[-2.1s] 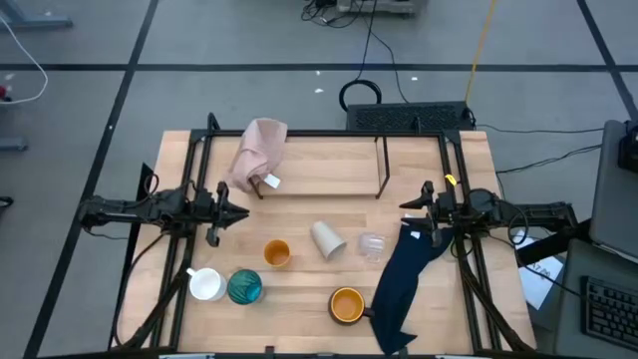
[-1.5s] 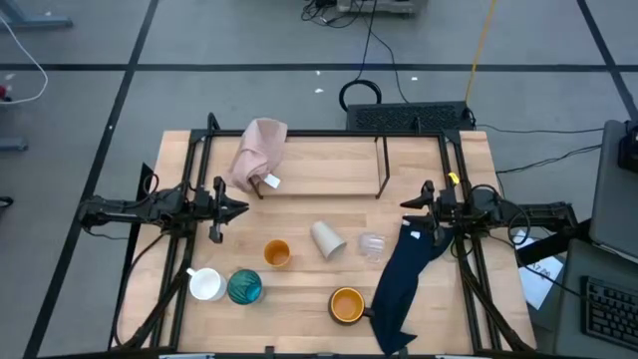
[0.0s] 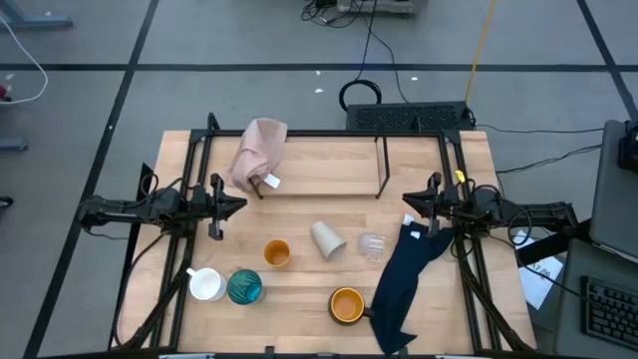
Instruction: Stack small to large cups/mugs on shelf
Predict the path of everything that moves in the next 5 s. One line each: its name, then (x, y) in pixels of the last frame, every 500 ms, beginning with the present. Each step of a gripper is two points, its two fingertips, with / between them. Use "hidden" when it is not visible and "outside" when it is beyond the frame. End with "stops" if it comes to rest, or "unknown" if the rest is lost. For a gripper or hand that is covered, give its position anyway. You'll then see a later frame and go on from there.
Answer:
robot's right gripper: (399, 201)/(400, 199) (400, 203)/(402, 190) (404, 205)/(404, 189) (390, 211)/(388, 193) (378, 212)/(378, 194) (393, 209)/(393, 191) (402, 224)/(400, 208) (396, 236)/(394, 220) (391, 240)/(389, 224) (388, 242)/(386, 227) (386, 242)/(385, 228)

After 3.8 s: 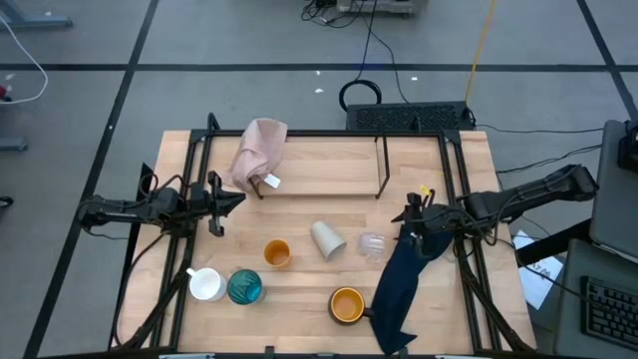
clear plastic cup: (372, 244) (372, 244) (372, 244) (372, 244) (370, 245) (369, 245) (368, 245) (369, 247) (369, 233) (367, 207) (365, 175)
robot's right gripper: (392, 238)/(391, 223) (390, 241)/(388, 226) (387, 242)/(386, 227) (383, 244)/(382, 229) (378, 245)/(376, 230) (376, 245)/(375, 230) (376, 241)/(375, 234) (375, 238)/(375, 237) (372, 230)/(372, 230) (373, 207)/(373, 207) (379, 161)/(379, 161)

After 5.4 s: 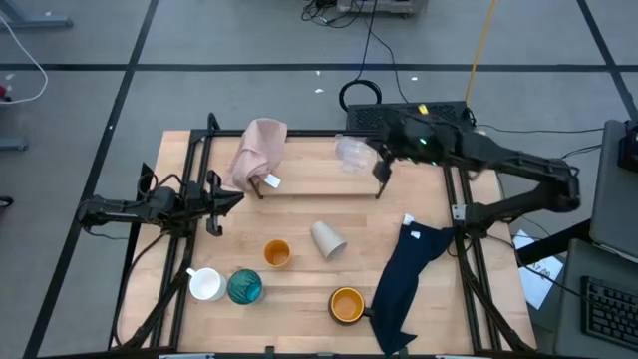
clear plastic cup: (353, 152) (350, 151) (360, 164) (359, 170) (358, 174) stops
robot's right gripper: (364, 140)/(364, 140) (362, 139)/(362, 139) (367, 151)/(367, 151) (361, 161)/(361, 161) (361, 159)/(361, 159) (356, 157)/(356, 157) (359, 166)/(359, 166) (361, 168)/(361, 168) (361, 165)/(361, 165) stops

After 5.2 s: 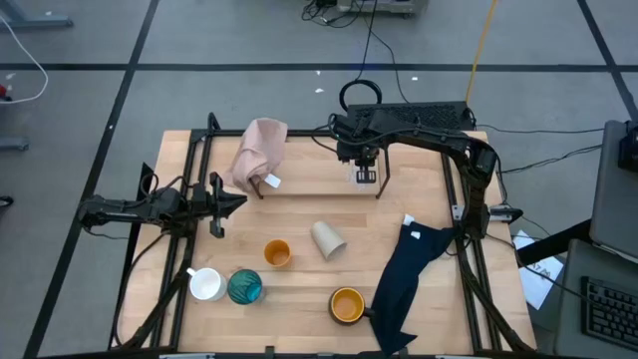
robot's left gripper: (247, 198)/(247, 200) (247, 198)/(247, 200) (247, 198)/(247, 200) (247, 198)/(247, 200) (247, 197)/(247, 200) (245, 196)/(245, 198) (245, 199)/(245, 201) (243, 211)/(242, 213) (224, 230)/(223, 232) (216, 256)/(215, 258) (197, 270)/(197, 272)
robot's right gripper: (362, 161)/(362, 161) (363, 162)/(363, 157) (363, 157)/(363, 151) (362, 155)/(363, 147) (383, 189)/(383, 181) (370, 215)/(369, 207) (374, 217)/(374, 209) (394, 215)/(393, 207) stops

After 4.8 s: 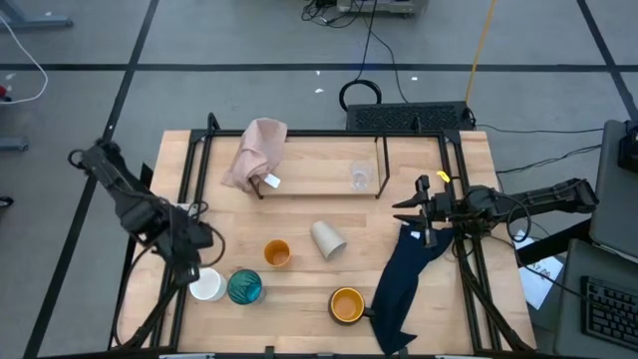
robot's left gripper: (200, 261)/(200, 263) (199, 271)/(199, 273) (200, 267)/(205, 281) (198, 264)/(204, 278) (200, 260)/(204, 274) (204, 260)/(208, 274) (203, 260)/(208, 274) (205, 262)/(208, 274) (209, 267)/(209, 267) (203, 269)/(203, 269) (196, 264)/(196, 264)

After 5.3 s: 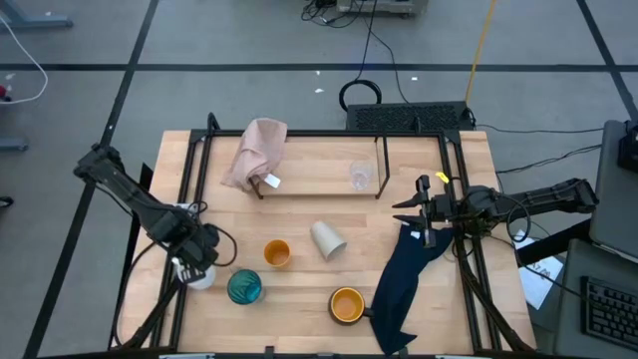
white mug: (196, 271) (213, 250) (236, 239) (264, 246) (288, 248) (308, 248) (320, 256) stops
robot's left gripper: (193, 256)/(193, 256) (206, 237)/(206, 237) (230, 217)/(230, 217) (272, 233)/(272, 233) (296, 229)/(296, 229) (319, 230)/(319, 230) (332, 247)/(332, 247) stops
robot's right gripper: (393, 215)/(392, 207) (393, 215)/(392, 208) (393, 215)/(392, 208) (394, 214)/(393, 207) (384, 219)/(383, 212) (378, 210)/(377, 203) (373, 218)/(370, 207) (356, 227)/(351, 216) (348, 230)/(340, 213) (354, 234)/(343, 218) (347, 232)/(336, 217)

